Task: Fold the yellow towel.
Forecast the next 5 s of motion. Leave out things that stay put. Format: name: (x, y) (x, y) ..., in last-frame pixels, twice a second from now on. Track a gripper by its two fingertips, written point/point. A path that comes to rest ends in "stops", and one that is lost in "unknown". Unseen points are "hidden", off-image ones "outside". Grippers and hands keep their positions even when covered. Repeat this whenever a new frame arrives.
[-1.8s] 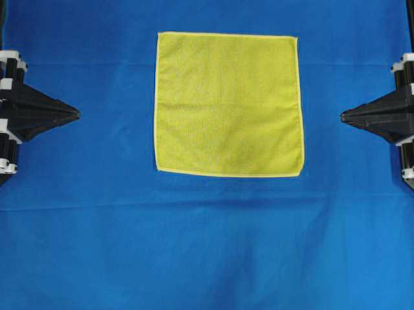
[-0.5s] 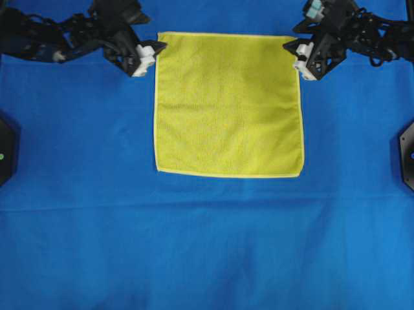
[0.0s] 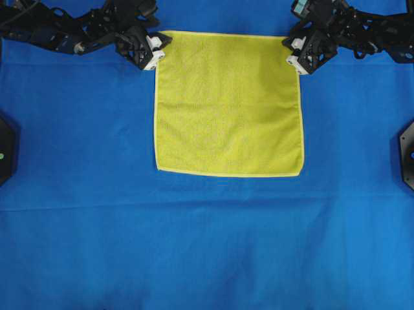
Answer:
yellow towel: (228, 105) (228, 102) (228, 105) (228, 121) (230, 133) (230, 137) (230, 138) (229, 138) (229, 138) (229, 137) (230, 130)
robot's left gripper: (161, 18)/(175, 37) (165, 30)/(168, 33) (165, 27)/(168, 31) (168, 87)/(170, 92) (172, 136)/(172, 142) (171, 150)/(171, 157) (172, 146)/(172, 179) (170, 102)/(173, 134) (164, 85)/(170, 115) (164, 91)/(168, 109) (165, 99)/(166, 105)
robot's right gripper: (280, 46)/(295, 24) (284, 39)/(290, 30) (291, 35)/(298, 25) (293, 89)/(298, 78) (295, 135)/(298, 124) (295, 148)/(298, 137) (291, 178)/(297, 145) (291, 120)/(305, 90) (287, 117)/(301, 88) (286, 121)/(300, 93) (289, 112)/(294, 102)

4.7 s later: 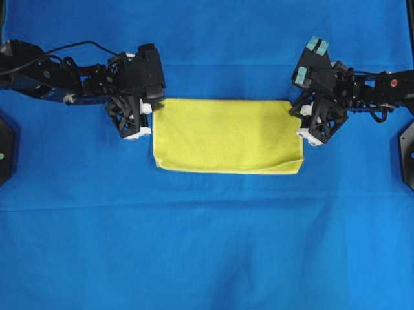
yellow towel: (228, 136) (232, 127) (235, 118) (243, 112) (247, 99) (263, 100) (291, 110) (261, 117) (245, 119) (238, 119) (230, 120)
robot's left gripper: (164, 97)/(166, 106) (165, 96)/(166, 102) (165, 95)/(165, 102) (173, 129)/(172, 137) (223, 173)/(221, 181) (265, 179)/(263, 187) (317, 187)/(315, 195) (255, 188)/(254, 195) (226, 186)/(225, 193) (228, 178)/(222, 205) (195, 169)/(187, 199)
robot's right gripper: (289, 116)/(296, 101) (293, 108)/(298, 97) (306, 106)/(311, 93) (301, 83)/(307, 71) (262, 27)/(269, 15) (257, 22)/(264, 10) (302, 34)/(310, 22) (237, 45)/(243, 33) (224, 44)/(229, 32) (223, 50)/(235, 28) (231, 51)/(248, 20)

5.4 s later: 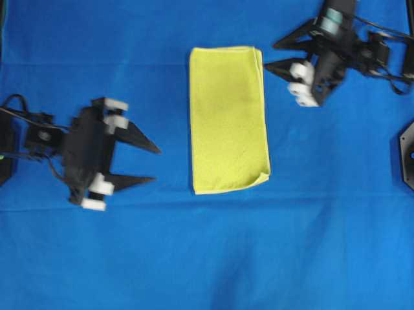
yellow towel: (228, 120) (228, 120) (228, 120) (228, 120) (228, 120) (228, 117) (229, 109) (229, 101) (229, 102) (230, 116) (230, 130)
robot's left gripper: (162, 150)/(155, 184) (127, 114)/(125, 147) (132, 95)/(134, 126) (181, 43)/(190, 70) (201, 38)/(212, 60) (202, 44)/(210, 59) (205, 49)/(208, 53) (205, 28)/(207, 33) (206, 24)/(208, 29) (203, 68)/(204, 73) (198, 137)/(198, 144)
robot's right gripper: (261, 71)/(277, 37) (305, 89)/(318, 55) (299, 80)/(315, 47) (260, 53)/(279, 24) (248, 58)/(265, 31) (247, 62)/(261, 41) (254, 60)/(261, 49) (257, 42)/(264, 32) (259, 36)/(267, 26) (265, 68)/(271, 56) (267, 129)/(271, 116)

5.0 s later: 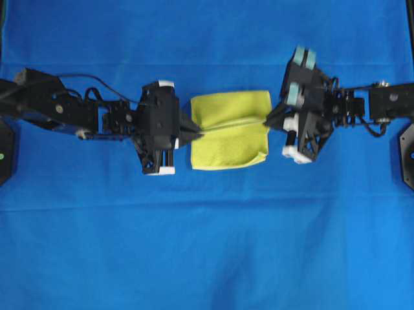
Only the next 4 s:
robot's left gripper: (198, 136)/(198, 142) (197, 160)/(196, 166) (201, 145)/(200, 174) (189, 133)/(186, 167) (138, 116)/(135, 153) (77, 112)/(73, 150) (62, 115)/(58, 151) stops
robot's right gripper: (267, 128)/(271, 115) (263, 149)/(267, 136) (259, 164)/(266, 131) (262, 158)/(268, 122) (313, 138)/(316, 95) (350, 128)/(354, 87) (350, 133)/(353, 94) stops

